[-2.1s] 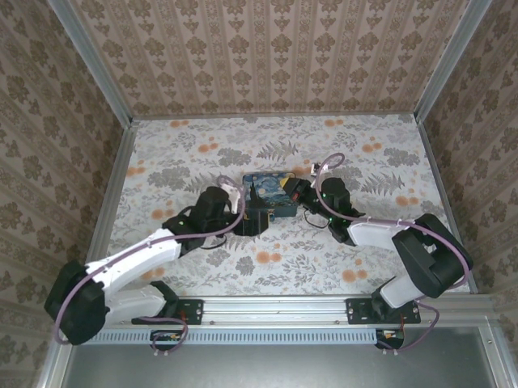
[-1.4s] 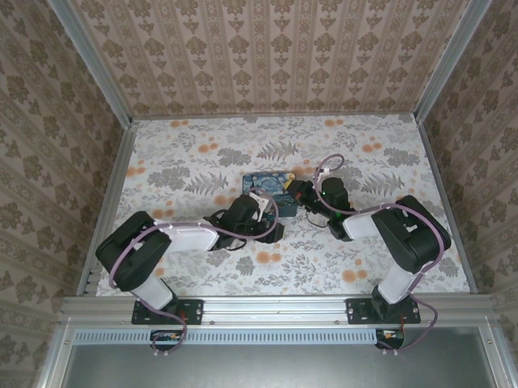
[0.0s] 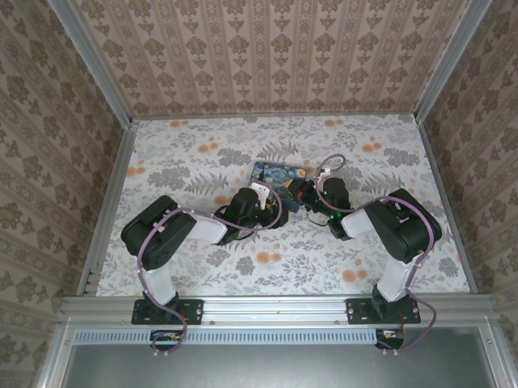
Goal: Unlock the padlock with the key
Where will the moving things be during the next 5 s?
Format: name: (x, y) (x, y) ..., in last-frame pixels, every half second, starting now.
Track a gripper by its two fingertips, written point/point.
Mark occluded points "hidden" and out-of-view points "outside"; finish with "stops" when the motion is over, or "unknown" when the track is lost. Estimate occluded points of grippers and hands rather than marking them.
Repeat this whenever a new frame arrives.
robot's left gripper: (272, 207)/(287, 212) (273, 206)/(288, 210) (275, 203)/(288, 205) (277, 203)/(288, 204) (277, 204)/(287, 203) (277, 204)/(285, 202) (276, 203)/(284, 200) (279, 205)/(286, 202) (276, 203)/(284, 199) (278, 198)/(284, 194) (276, 203)/(283, 198)

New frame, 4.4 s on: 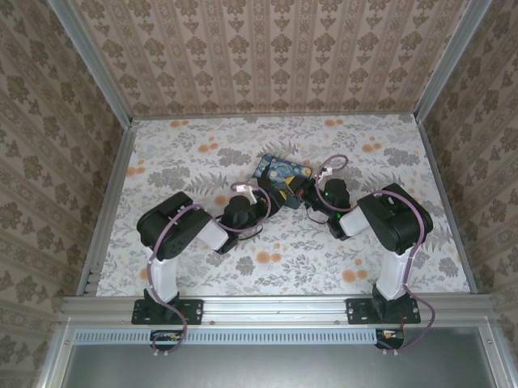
robot's left gripper: (278, 199)/(284, 195) (276, 202)/(284, 197) (276, 203)/(283, 198) (278, 201)/(284, 198) (278, 201)/(282, 199) (278, 201)/(280, 200) (278, 201)/(279, 201) (276, 204)/(277, 204) stops
robot's right gripper: (286, 180)/(287, 181) (287, 180)/(287, 180) (288, 180)/(288, 180) (289, 179)/(289, 180) (289, 180)/(289, 180) (289, 180)/(289, 180) (289, 180)/(289, 180) (291, 188)/(291, 188) (291, 220)/(291, 221) (287, 227)/(288, 227) (288, 218)/(288, 218)

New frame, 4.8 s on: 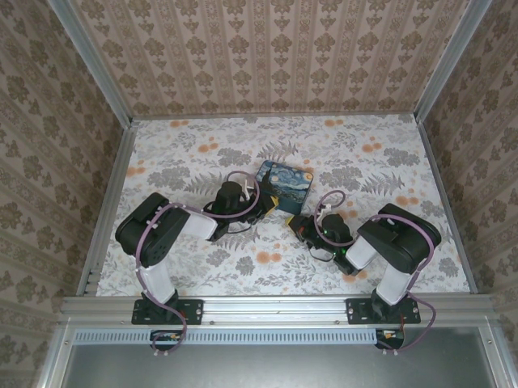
robot's left gripper: (276, 204)/(276, 204) (276, 204)/(277, 203) (276, 203)/(277, 203) (276, 203)/(277, 203) (276, 203)/(277, 203) (276, 203)/(277, 203) (278, 201)/(279, 200) (280, 197)/(281, 196) (279, 194)/(279, 193) (276, 199)/(276, 198) (274, 199)/(275, 199)
robot's right gripper: (287, 220)/(287, 220) (286, 214)/(286, 214) (285, 212)/(285, 212) (283, 210)/(284, 211) (284, 209)/(284, 210) (284, 208)/(284, 209) (285, 206)/(285, 206) (288, 199)/(289, 200) (286, 196)/(286, 197) (284, 201)/(284, 201) (282, 202)/(282, 203)

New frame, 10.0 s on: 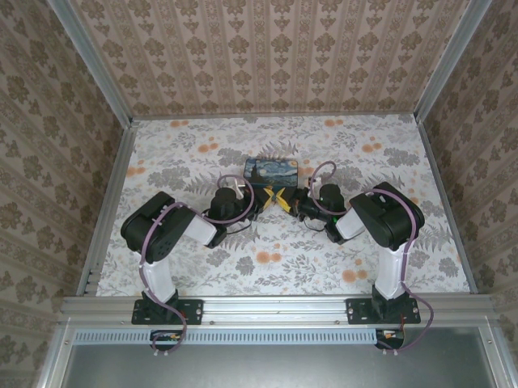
blue Starry Night tin box: (270, 179) (278, 186) stops
robot's left gripper: (272, 196)/(273, 195) (274, 203)/(275, 203) (272, 208)/(272, 207) stops
robot's right gripper: (277, 193)/(278, 197) (283, 197)/(287, 210) (288, 207)/(298, 213) (279, 230)/(293, 223) (279, 228)/(288, 220) (275, 218)/(281, 213) (280, 212)/(284, 209) (280, 211)/(281, 211) (277, 210)/(281, 209) (277, 217)/(287, 212) (279, 219)/(287, 212)

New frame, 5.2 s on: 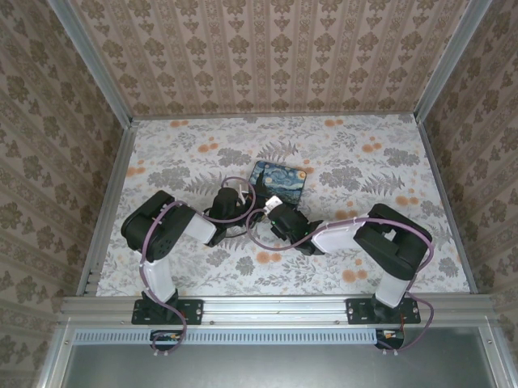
blue Starry Night tin box: (276, 187) (274, 185) (274, 184) (274, 184) (274, 185) (277, 185) (275, 181) (270, 175) stops
robot's left gripper: (272, 207)/(272, 206) (271, 205)/(272, 205) (270, 205)/(270, 204) (270, 204)/(271, 204) (271, 205)/(271, 205) (267, 215)/(273, 208) (257, 216)/(269, 206) (227, 191)/(248, 181) (208, 179)/(232, 169) (206, 181)/(230, 171) (215, 184)/(240, 176)
robot's right gripper: (279, 217)/(286, 211) (276, 210)/(281, 206) (277, 208)/(279, 206) (276, 208)/(278, 207) (272, 214)/(282, 209) (275, 210)/(290, 210) (277, 198)/(291, 202) (274, 185)/(287, 190) (284, 195)/(299, 199) (285, 205)/(296, 206) (280, 203)/(290, 203)

